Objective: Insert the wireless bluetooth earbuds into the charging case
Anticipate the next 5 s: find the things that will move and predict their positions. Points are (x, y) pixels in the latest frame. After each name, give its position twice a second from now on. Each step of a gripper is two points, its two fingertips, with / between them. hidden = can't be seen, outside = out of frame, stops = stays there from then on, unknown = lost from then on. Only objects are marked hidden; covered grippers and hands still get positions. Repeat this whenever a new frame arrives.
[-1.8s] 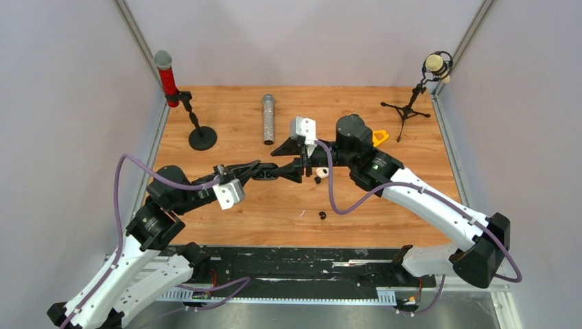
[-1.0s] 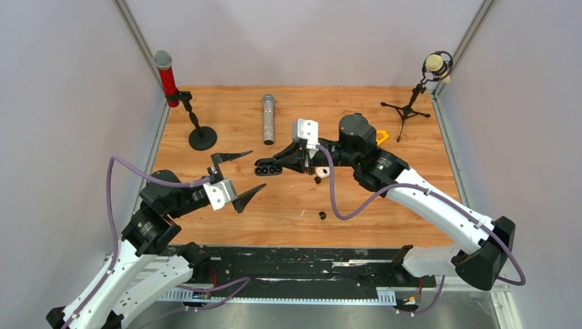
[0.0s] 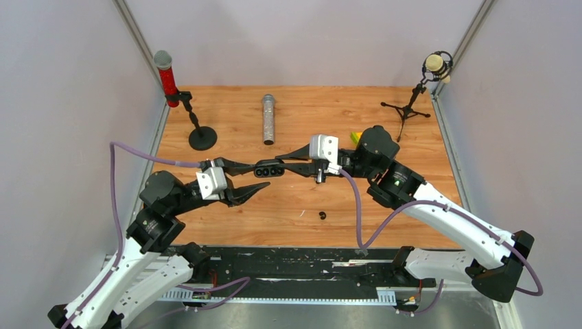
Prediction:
black charging case: (269, 169) (269, 169) (269, 169) (270, 177) (271, 182) (272, 180) (273, 180) (273, 179) (273, 179) (271, 182) (269, 186)
robot's left gripper: (266, 167)/(271, 183) (266, 167)/(271, 182) (267, 171)/(269, 179) (267, 177)/(269, 185) (268, 182)/(269, 190) (268, 184)/(270, 192) (270, 182)/(273, 189) (270, 181)/(272, 188) (269, 182)/(272, 188) (268, 184)/(270, 191) (267, 190)/(269, 197)
robot's right gripper: (274, 163)/(274, 159) (274, 163)/(274, 159) (274, 164)/(274, 160) (272, 174)/(273, 159) (272, 184)/(271, 160) (270, 177)/(270, 156) (272, 174)/(272, 159) (273, 177)/(271, 160) (272, 174)/(268, 155) (289, 146)/(302, 124) (309, 154)/(327, 154)

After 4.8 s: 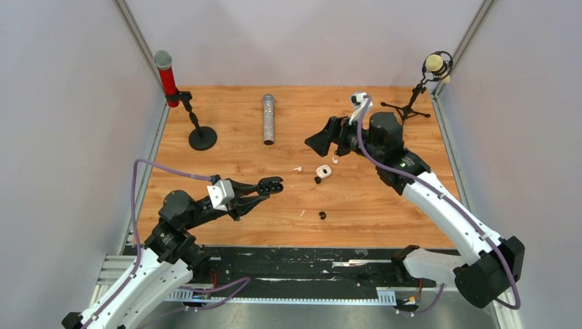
robot's right gripper: (306, 140)/(325, 136) (313, 167)/(330, 172) (315, 178)/(324, 182) (317, 181)/(323, 184) (316, 179)/(322, 181) (319, 178)/(319, 178) (319, 178)/(319, 178) (312, 179)/(313, 179) (312, 179)/(313, 180) (312, 177)/(312, 177) (312, 178)/(317, 179)

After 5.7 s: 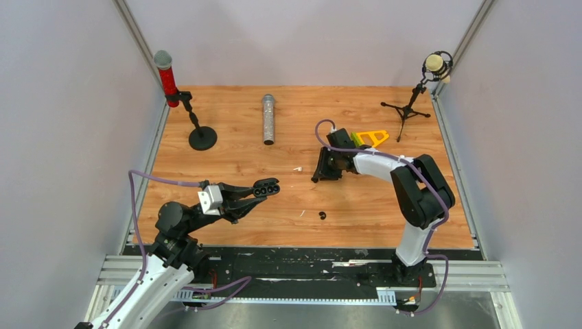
black earbud: (315, 180) (315, 177) (317, 175) (311, 160) (286, 190) hidden hidden hidden hidden hidden hidden
robot's right gripper: (314, 177)/(320, 178) (312, 178)/(314, 178) (315, 172)/(317, 172) (311, 159)/(312, 156) (283, 189)/(283, 186) (269, 186)/(268, 183) (261, 184)/(261, 181) (260, 188)/(259, 185) stops

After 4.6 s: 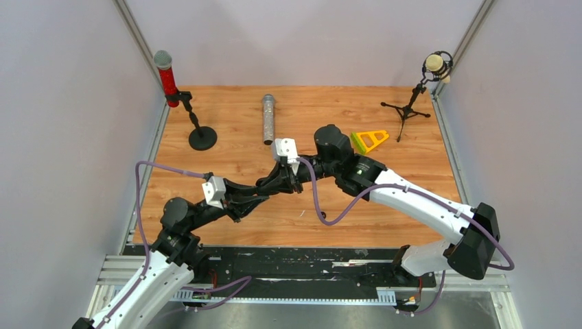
robot's right gripper: (260, 190)/(260, 186) (260, 190)/(260, 187) (261, 197)/(259, 184) (260, 198)/(257, 181) (261, 199)/(258, 178) (265, 187)/(264, 167) (294, 140)/(304, 129) (331, 197)/(341, 197) (327, 214)/(337, 212) stops

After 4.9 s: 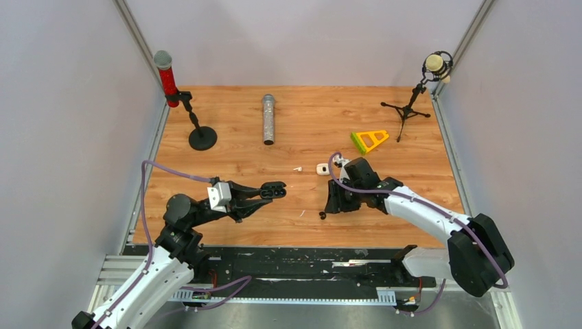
black earbud: (322, 215) (322, 215) (322, 215) (320, 213) (318, 213) (316, 215) (314, 218) (314, 222) stops
robot's right gripper: (325, 211)/(335, 210) (326, 213)/(334, 214) (324, 215)/(331, 216) (320, 211)/(325, 211) (316, 208)/(319, 208) (309, 212)/(312, 211) (309, 215)/(311, 213) (308, 213)/(310, 210) (304, 218)/(310, 211) (310, 223)/(318, 217) (310, 223)/(315, 219)

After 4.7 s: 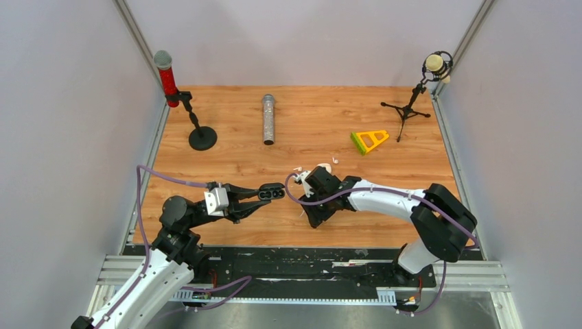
robot's right gripper: (311, 223)/(318, 218) (311, 223)/(315, 220) (313, 222)/(315, 221) (313, 222)/(314, 221) (315, 206)/(315, 206) (316, 200)/(319, 199) (312, 210)/(318, 206) (312, 211)/(314, 209) (317, 214)/(318, 213) (321, 220)/(323, 220) (323, 228)/(325, 228)

